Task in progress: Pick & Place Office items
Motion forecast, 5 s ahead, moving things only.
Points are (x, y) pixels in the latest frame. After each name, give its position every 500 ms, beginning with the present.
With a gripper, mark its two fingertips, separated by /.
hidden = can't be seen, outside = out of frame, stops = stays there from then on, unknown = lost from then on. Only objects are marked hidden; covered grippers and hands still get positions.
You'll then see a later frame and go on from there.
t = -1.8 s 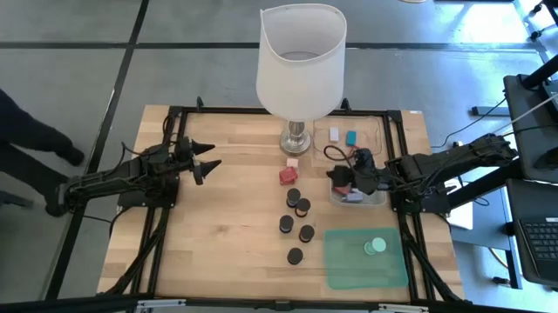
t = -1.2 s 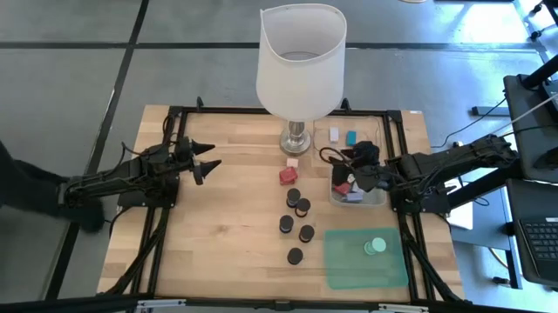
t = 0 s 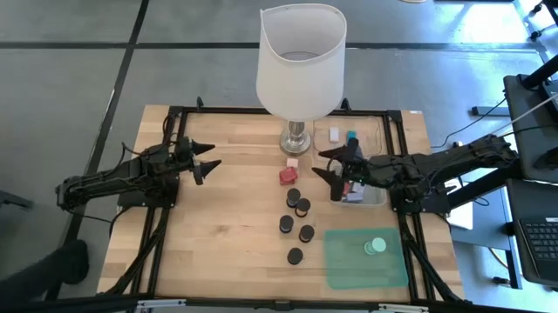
robot's right gripper: (313, 167)/(319, 153) (306, 163)/(312, 148) (302, 153)/(315, 143) (289, 167)/(304, 161) (293, 188)/(310, 185) (287, 191)/(304, 184) (288, 192)/(304, 182) (286, 198)/(301, 186) stops

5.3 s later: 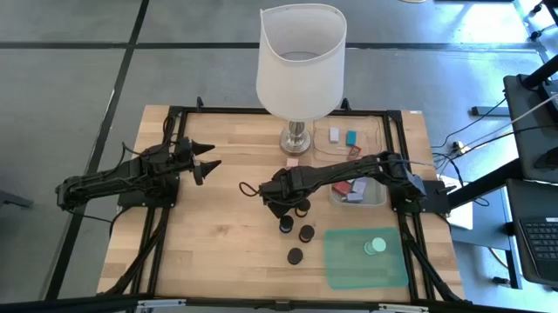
robot's right gripper: (287, 200)/(298, 191) (287, 197)/(297, 190) (289, 178)/(301, 172) (315, 186)/(328, 184) (338, 219)/(352, 221) (353, 241)/(367, 240) (339, 244)/(352, 240) (330, 243)/(342, 238) (330, 245)/(342, 240) (330, 241)/(347, 234) (324, 219)/(347, 218)

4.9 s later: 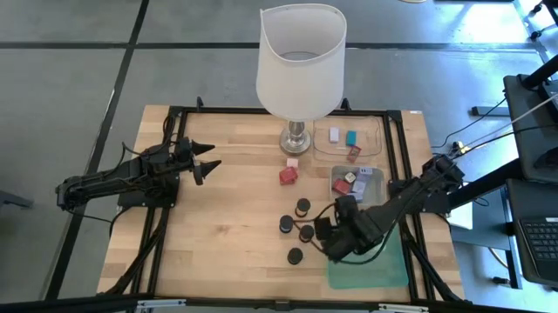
robot's right gripper: (327, 224)/(349, 220) (308, 211)/(331, 212) (295, 208)/(317, 208) (294, 207)/(315, 207) (295, 206)/(309, 206) (297, 206)/(308, 206) (318, 205)/(330, 206) (354, 227)/(367, 229) (364, 242)/(377, 243) (357, 246)/(369, 246) (352, 244)/(364, 244)

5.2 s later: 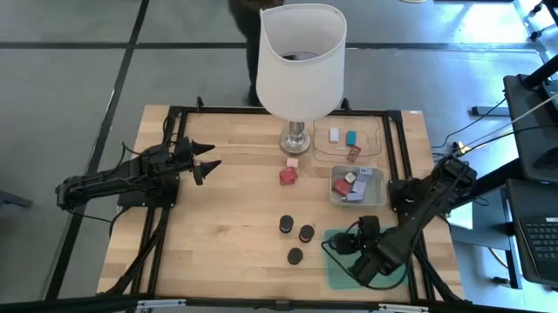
robot's right gripper: (350, 241)/(365, 241) (347, 235)/(370, 239) (316, 230)/(340, 229) (298, 233)/(321, 226) (294, 231)/(317, 224) (295, 233)/(316, 226) (298, 236)/(310, 233) (299, 237)/(309, 234) (319, 241)/(330, 239) (367, 261)/(379, 261) (386, 265)/(398, 267)

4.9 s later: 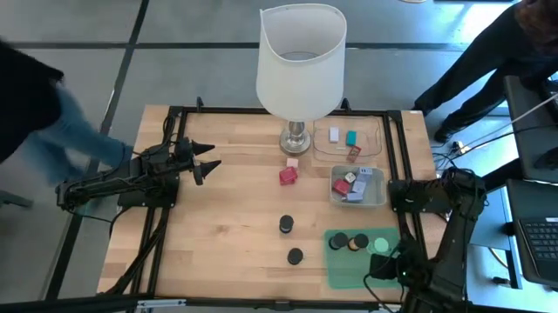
robot's right gripper: (385, 265)/(397, 267) (379, 266)/(391, 269) (375, 266)/(387, 268) (373, 263)/(387, 265) (373, 257)/(396, 261) (350, 238)/(371, 245) (308, 228)/(329, 226) (278, 237)/(296, 225) (278, 233)/(296, 221) (275, 230)/(292, 218) (277, 227)/(290, 219)

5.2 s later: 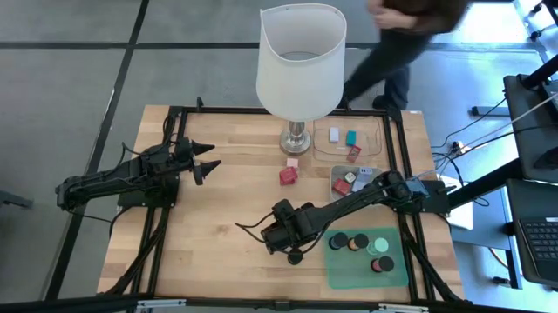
robot's right gripper: (278, 224)/(288, 217) (281, 226)/(291, 220) (293, 232)/(304, 226) (321, 250)/(333, 246) (358, 252)/(372, 252) (360, 253)/(373, 252) (356, 258)/(369, 257) (355, 258)/(371, 256) (347, 248)/(370, 245) (314, 242)/(334, 238) (295, 257)/(313, 247)

